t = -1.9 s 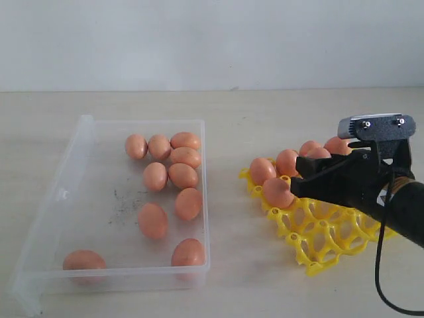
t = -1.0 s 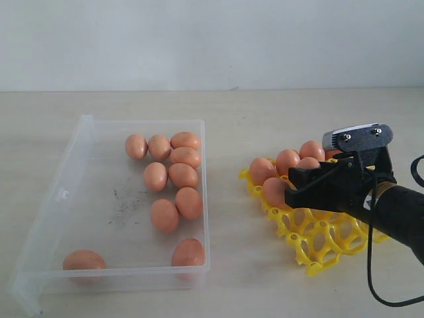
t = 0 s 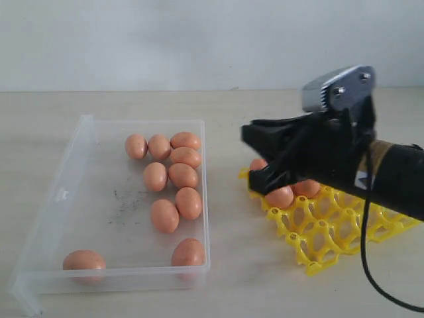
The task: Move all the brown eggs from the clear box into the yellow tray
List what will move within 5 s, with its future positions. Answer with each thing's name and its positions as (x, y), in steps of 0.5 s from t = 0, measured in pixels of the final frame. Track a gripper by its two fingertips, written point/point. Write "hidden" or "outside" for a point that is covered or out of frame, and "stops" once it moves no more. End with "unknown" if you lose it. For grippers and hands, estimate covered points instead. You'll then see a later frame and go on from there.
brown egg: (164, 216) (164, 216) (164, 216) (165, 217) (164, 202) (200, 162) (245, 117) (354, 151) (342, 161) (331, 164) (330, 172)
brown egg: (189, 203) hidden (189, 203) (189, 203) (192, 193) (192, 191) (191, 190) stops
brown egg: (156, 177) (156, 177) hidden hidden hidden hidden (156, 165) (159, 164) stops
brown egg: (188, 257) (188, 257) (188, 257) (188, 257) (197, 249) stops
brown egg: (84, 266) (84, 266) (84, 266) (84, 266) (96, 263) stops
robot's right gripper: (249, 133)/(259, 128) (184, 176)/(184, 176) (129, 226)/(156, 204) (146, 215)/(174, 198) (153, 224)/(175, 209) (126, 180)/(149, 166) (169, 134)/(197, 112) (341, 150)/(373, 150) (325, 155)/(351, 156) (309, 157)/(333, 155) (315, 166)/(340, 165)

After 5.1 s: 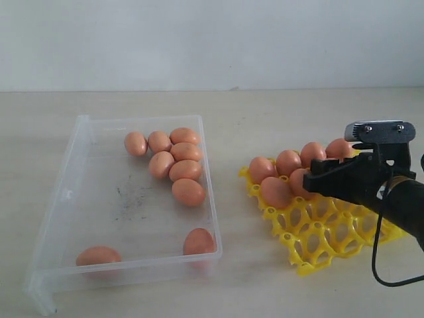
clear plastic box: (131, 201) (131, 201) (131, 201) (131, 201) (131, 201) (133, 199) (138, 196) (142, 193) stops
brown egg: (189, 192) (189, 192) (189, 192) hidden (190, 192) (184, 187) (174, 177) (164, 168) (198, 171) (307, 147) (390, 132)
brown egg: (185, 152) (185, 152) hidden (185, 152) hidden hidden hidden hidden (180, 140) stops
brown egg: (185, 170) (185, 170) (185, 170) (185, 170) hidden hidden hidden (180, 158) stops
brown egg: (161, 165) (161, 165) (161, 165) (161, 165) (161, 165) (156, 162) (149, 158) (141, 153) hidden hidden (152, 155)
brown egg: (159, 142) (159, 142) hidden (159, 142) (159, 142) (157, 141) (155, 138) (152, 134) hidden hidden (152, 134)
brown egg: (185, 137) (185, 137) hidden (185, 137) hidden hidden hidden hidden hidden hidden (176, 127)
brown egg: (199, 246) (199, 246) (199, 246) (199, 246) (199, 246) (203, 240) (209, 230) (215, 219) stops
brown egg: (99, 262) (99, 262) (99, 262) (99, 262) (99, 262) (105, 258) (114, 251) (123, 244) stops
robot's right gripper: (311, 166)/(341, 164) (222, 121)/(223, 120) (175, 181)/(175, 180) (191, 127)/(191, 127) (169, 181)/(189, 164) (177, 205)/(195, 184) (178, 202)/(191, 183) (149, 177)/(166, 161) (126, 193)/(146, 174) (303, 128)/(336, 121) (370, 128)/(401, 132)

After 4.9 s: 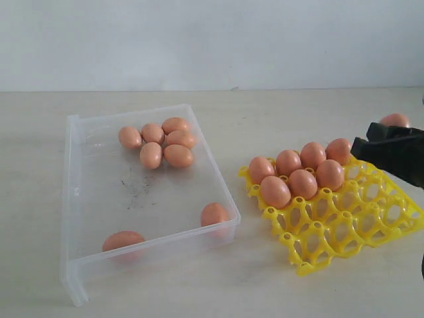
yellow egg tray: (329, 208) (329, 208) (327, 208) (322, 208) (318, 207) stops
brown egg: (303, 184) (303, 184) (300, 184) (294, 184) (290, 183) hidden hidden hidden hidden hidden (290, 183)
brown egg: (330, 175) (330, 175) (327, 175) (321, 176) (317, 177) (317, 177) hidden hidden hidden hidden (317, 177)
brown egg: (394, 128) (372, 146) (357, 160) (350, 166) (346, 172) hidden hidden hidden hidden hidden (346, 172)
robot's right gripper: (370, 130)/(402, 133) (346, 159)/(373, 161) (338, 163)/(364, 163) (330, 167)/(367, 167) (344, 86)/(387, 89) (221, 106)/(223, 104) (205, 116)/(205, 116) (197, 115)/(197, 115) (161, 158)/(161, 158) (116, 189)/(116, 189) (170, 169)/(170, 168)

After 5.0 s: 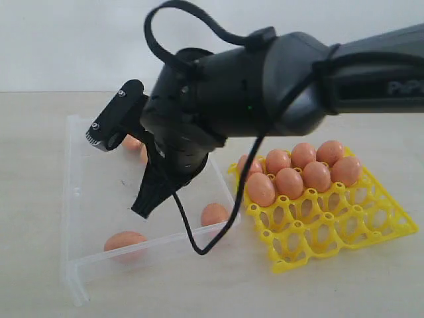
clear plastic box: (142, 193) (142, 193) (142, 193) (142, 193) (142, 193) (142, 193) (142, 193) (142, 193) (142, 193) (146, 191) (154, 187)
brown egg: hidden hidden hidden (180, 140) (180, 141) (181, 143) (182, 145) (182, 142) (182, 142) (185, 142) (189, 142)
brown egg: hidden hidden (178, 156) (174, 156) (164, 158) (158, 164) (152, 170) (158, 177) (182, 175) (198, 171) (206, 170)
brown egg: (152, 155) hidden hidden (146, 156) (136, 156) (133, 157) (130, 157) (123, 158) (121, 155) (128, 152) (143, 153)
brown egg: (130, 138) (130, 138) (130, 138) (130, 138) (129, 138) (128, 138) (127, 138) (126, 137) hidden hidden (140, 134)
brown egg: hidden hidden hidden (152, 134) (152, 134) hidden hidden hidden (154, 134) (158, 132) (165, 130)
brown egg: (215, 219) (215, 219) (215, 219) (215, 219) (215, 219) (215, 219) (215, 219) (215, 219) (215, 219) (219, 217) (224, 215)
brown egg: (125, 246) (125, 246) (125, 246) (125, 246) (125, 246) (125, 246) (125, 246) (125, 246) (125, 246) (130, 243) (136, 237)
robot's right gripper: (170, 169)/(170, 168) (95, 240)/(129, 218) (170, 170)/(192, 155) (172, 167)/(184, 150) (152, 167)/(166, 152) (146, 197)/(173, 178) (137, 191)/(168, 166) (111, 193)/(132, 155) (125, 170)/(147, 145) (161, 154)/(180, 133) (179, 154)/(197, 135)

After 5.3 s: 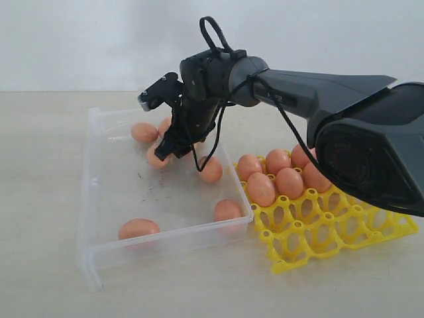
brown egg: (188, 142) (154, 130) (129, 147) (158, 101) hidden hidden (309, 94) (299, 129) (287, 179) (288, 201) (289, 202)
brown egg: (158, 156) (153, 157) (159, 159) (173, 158) (168, 156) (172, 156) (170, 153) (170, 151) (171, 149) (184, 147) (203, 147)
brown egg: (144, 133) (115, 135) hidden (130, 131) stops
brown egg: (170, 129) hidden (151, 135) (157, 131) (160, 127) (172, 130) stops
robot's right gripper: (178, 154)/(193, 140) (132, 135)/(152, 127) (109, 155)/(129, 142) (154, 114)/(163, 89) (219, 57)/(234, 35) (273, 60)/(292, 40) (318, 70)/(343, 64) (284, 131)/(301, 120) (270, 215)/(278, 195) (274, 221)/(282, 202) (277, 211)/(289, 195)

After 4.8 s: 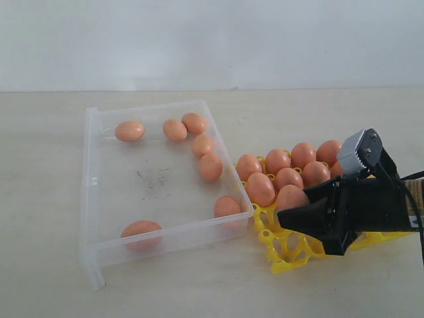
yellow egg tray: (318, 207) (317, 207) (316, 207) (319, 205) (323, 203) (328, 200) stops
brown egg: (290, 183) (289, 182) (288, 181) (290, 180) (294, 178) (298, 176) hidden hidden (300, 176) stops
brown egg: (317, 177) (316, 177) (316, 176) (318, 175) (322, 173) (326, 171) hidden hidden (328, 170) stops
brown egg: (346, 172) (346, 172) (346, 172) hidden hidden hidden hidden hidden hidden (357, 167) (357, 167)
brown egg: (293, 201) (282, 203) (271, 205) (270, 205) (276, 205) (281, 205) (284, 205) (284, 205) hidden (284, 205) (284, 205)
robot's right gripper: (280, 218)/(292, 201) (265, 224)/(277, 207) (260, 225)/(274, 208) (256, 220)/(269, 206) (260, 223)/(278, 204) (265, 199)/(286, 183) (287, 208)/(288, 208) (274, 235)/(274, 235) (222, 155)/(222, 155) (145, 134)/(145, 134) (143, 179)/(143, 179)

